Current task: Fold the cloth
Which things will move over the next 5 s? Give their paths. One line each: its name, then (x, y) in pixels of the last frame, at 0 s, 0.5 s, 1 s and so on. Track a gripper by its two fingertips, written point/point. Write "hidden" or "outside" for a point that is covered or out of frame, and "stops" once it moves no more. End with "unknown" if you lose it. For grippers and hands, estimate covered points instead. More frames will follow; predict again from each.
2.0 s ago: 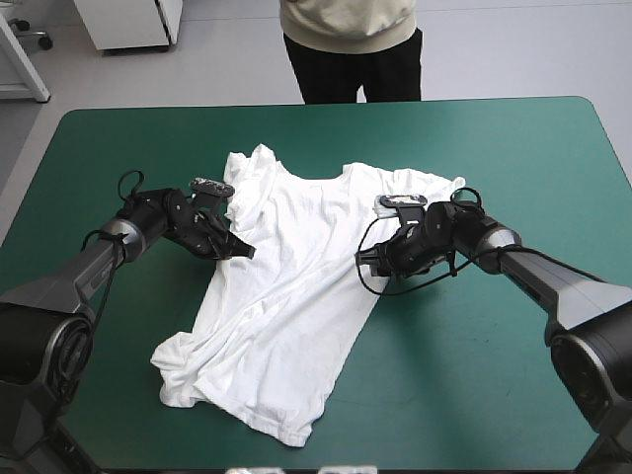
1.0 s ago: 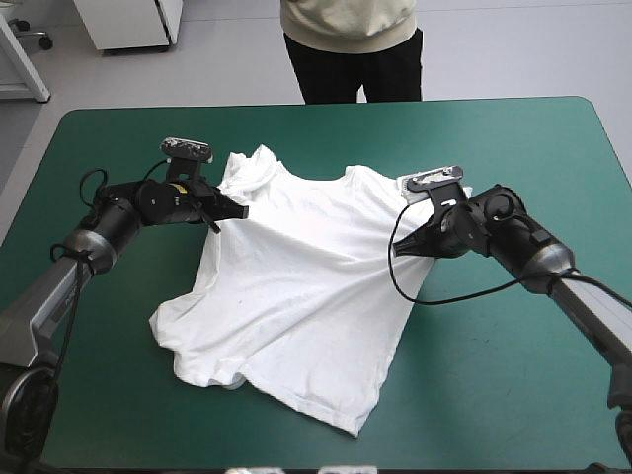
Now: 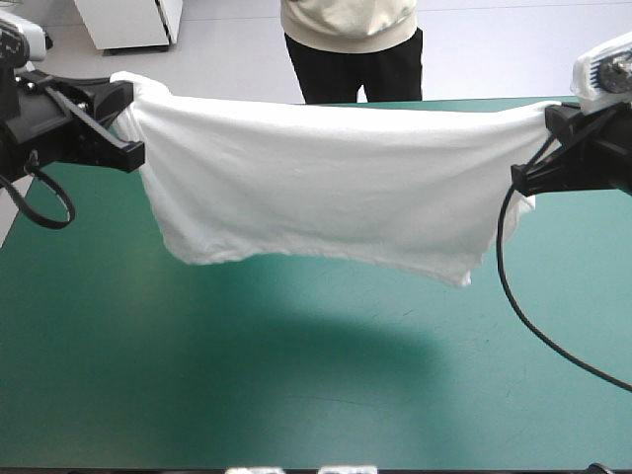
white T-shirt: (324, 179) (327, 139) (329, 99) (334, 104) (342, 174) (345, 203) (341, 251) (340, 273) stops
left gripper: (122, 93)/(128, 96) (144, 61)/(149, 64) (165, 30)/(170, 32) (192, 51)/(197, 53) (222, 151)/(226, 153) (214, 235)/(218, 236) (199, 301)/(203, 302) (199, 334)/(204, 335) (197, 298)/(208, 302) (194, 244)/(213, 254) (194, 234)/(214, 246)
right gripper: (548, 112)/(550, 117) (529, 81)/(532, 85) (510, 50)/(513, 53) (485, 71)/(488, 74) (459, 171)/(461, 175) (474, 246)/(476, 249) (481, 310)/(483, 313) (480, 326)/(484, 331) (484, 290)/(490, 302) (489, 242)/(497, 262) (480, 235)/(489, 251)

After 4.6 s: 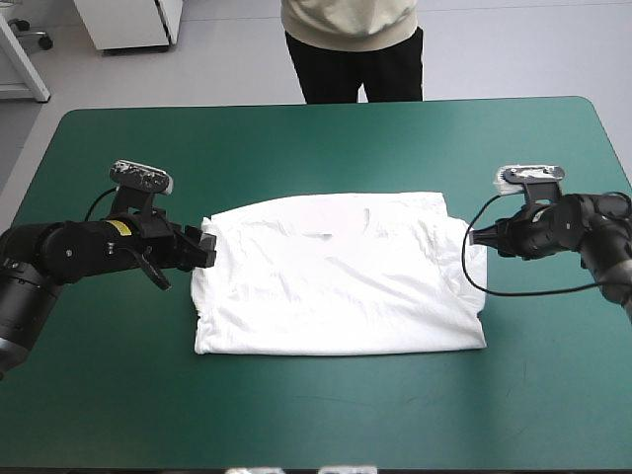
left gripper: (194, 232)/(214, 243) (194, 235)/(214, 247) (194, 239)/(214, 251) (194, 242)/(214, 255) (194, 252)/(214, 266) (196, 276)/(212, 293) (197, 302)/(209, 323) (197, 325)/(207, 348) (196, 339)/(204, 355) (199, 350)/(201, 353) (199, 352)/(201, 355)
right gripper: (490, 231)/(499, 253) (479, 236)/(487, 251) (473, 243)/(478, 249) (454, 245)/(457, 248) (407, 270)/(411, 274) (421, 285)/(423, 296) (446, 299)/(444, 317) (467, 314)/(465, 339) (477, 327)/(480, 356) (478, 324)/(486, 354) (474, 338)/(479, 350)

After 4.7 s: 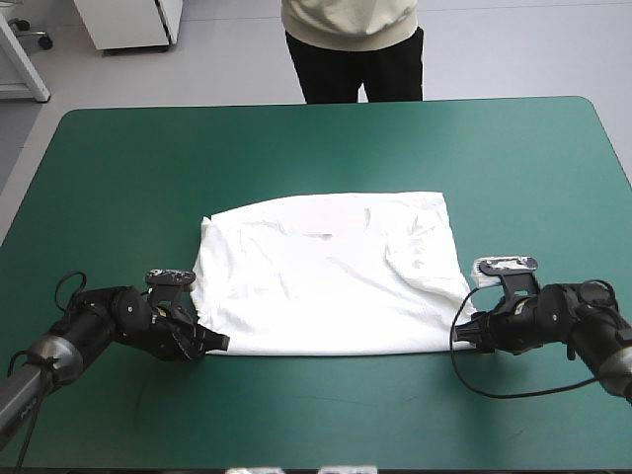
white T-shirt: (335, 278) (335, 280) (337, 299) (334, 274) (332, 258) stops
left gripper: (199, 352)/(201, 355) (198, 352)/(201, 355) (195, 365)/(198, 368) (204, 287)/(207, 289) (211, 239)/(215, 241) (228, 235)/(233, 237) (261, 240)/(266, 240) (294, 249)/(298, 248) (321, 270)/(325, 269) stops
right gripper: (473, 324)/(483, 352) (475, 346)/(478, 350) (483, 366)/(486, 370) (469, 274)/(472, 278) (456, 221)/(460, 225) (466, 219)/(472, 225) (505, 217)/(514, 231) (526, 217)/(536, 235) (494, 220)/(493, 237) (456, 233)/(454, 255) (447, 238)/(445, 253)

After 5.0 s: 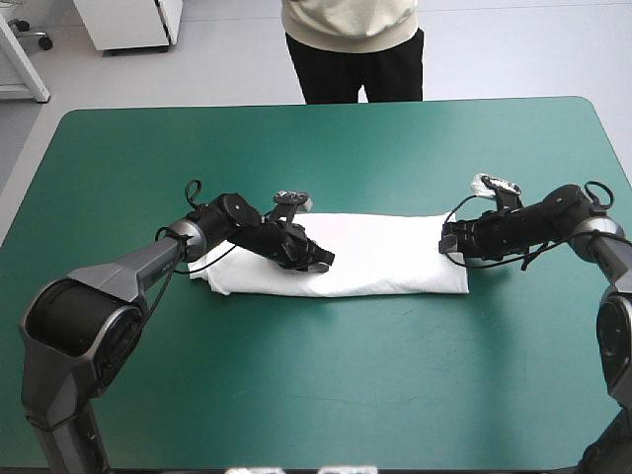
white T-shirt: (331, 255) (331, 256) (311, 250) (288, 249) (261, 255) (260, 256) (260, 256) (260, 257) (262, 257) (367, 241) (515, 226)
left gripper: (321, 270)/(325, 269) (321, 270)/(325, 269) (286, 241)/(290, 241) (229, 214)/(233, 215) (137, 190)/(141, 193) (138, 191)/(142, 194) (138, 193)/(142, 196) (141, 195)/(145, 198) (143, 196)/(147, 199) stops
right gripper: (446, 238)/(444, 253) (444, 252)/(444, 257) (386, 220)/(387, 225) (312, 213)/(315, 217) (216, 247)/(219, 251) (256, 232)/(260, 242) (295, 217)/(300, 233) (321, 224)/(327, 241) (316, 251)/(318, 257) (420, 229)/(423, 233) (574, 231)/(577, 235)

